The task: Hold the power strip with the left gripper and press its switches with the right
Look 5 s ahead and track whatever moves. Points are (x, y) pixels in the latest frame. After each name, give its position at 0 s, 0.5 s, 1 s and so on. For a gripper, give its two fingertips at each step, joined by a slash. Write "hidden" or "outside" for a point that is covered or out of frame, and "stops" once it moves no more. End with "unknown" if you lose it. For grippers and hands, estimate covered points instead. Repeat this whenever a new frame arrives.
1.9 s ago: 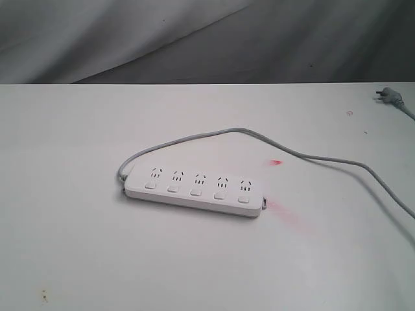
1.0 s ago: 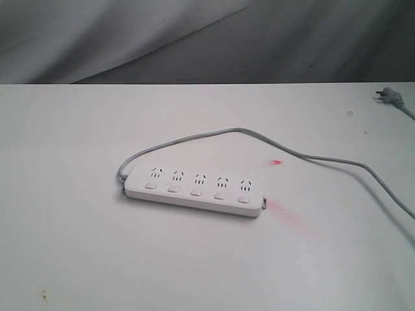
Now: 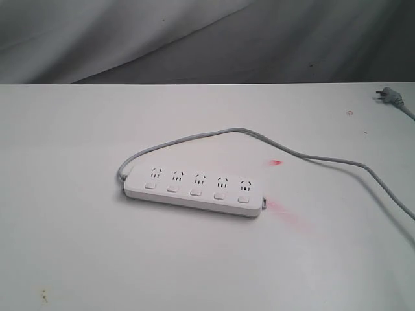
robot's left gripper: outside outside outside outside outside outside (9, 138)/(9, 138) (66, 133)/(56, 155) (97, 140)/(79, 177) (129, 146)/(115, 182) (130, 153)/(117, 189)

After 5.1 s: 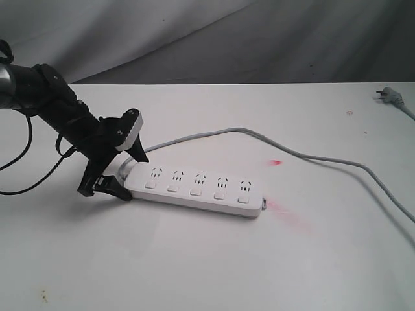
robot's right gripper: outside outside outside outside outside outside outside (380, 27)/(380, 27) (268, 77)/(268, 77) (198, 138)/(205, 129) (163, 164)/(184, 138)

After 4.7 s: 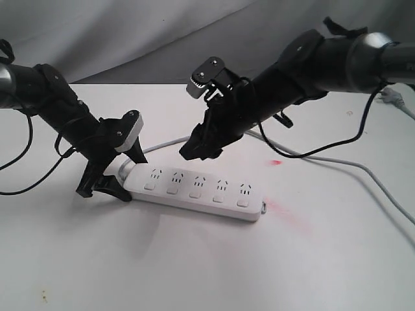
robot's right gripper: (180, 156)/(196, 137) (159, 173)/(179, 146) (141, 166)/(161, 140) (136, 181)/(154, 152) (138, 186)/(157, 157) (144, 188)/(164, 160) (147, 183)/(167, 155) (154, 162)/(171, 131) (160, 177)/(177, 149) (162, 189)/(178, 161) (163, 192)/(180, 165)

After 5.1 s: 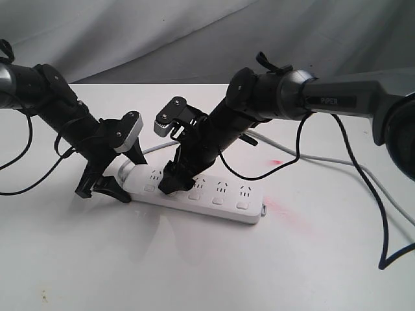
robot's right gripper: (163, 192)/(180, 166) (167, 193)/(186, 167) (171, 186)/(190, 158) (180, 166)/(197, 138) (181, 175)/(199, 147) (187, 182)/(202, 152) (188, 190)/(203, 161) (187, 194)/(202, 165) (189, 199)/(206, 171) (191, 198)/(208, 169) (193, 183)/(209, 152)

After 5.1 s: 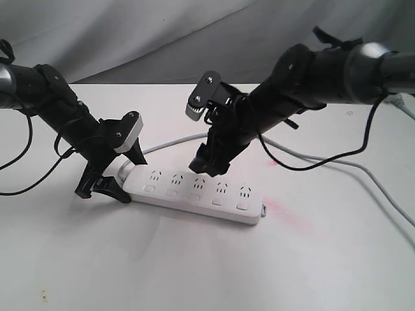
robot's right gripper: (192, 168)/(209, 137) (203, 178)/(219, 147) (213, 194)/(229, 162) (214, 199)/(230, 168) (218, 205)/(235, 174) (216, 204)/(235, 175) (206, 192)/(225, 160) (233, 169)/(252, 139) (234, 203)/(250, 173) (237, 204)/(254, 173) (236, 208)/(253, 178)

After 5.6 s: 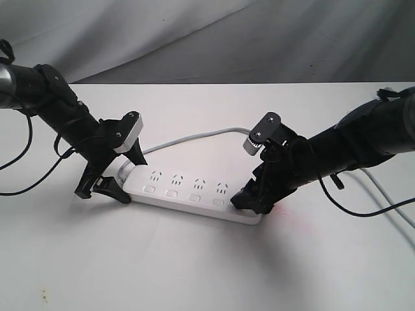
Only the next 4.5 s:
robot's right gripper: (238, 212)/(257, 185) (244, 208)/(262, 179) (243, 214)/(261, 186) (246, 186)/(265, 156) (264, 102)/(297, 71) outside outside stops

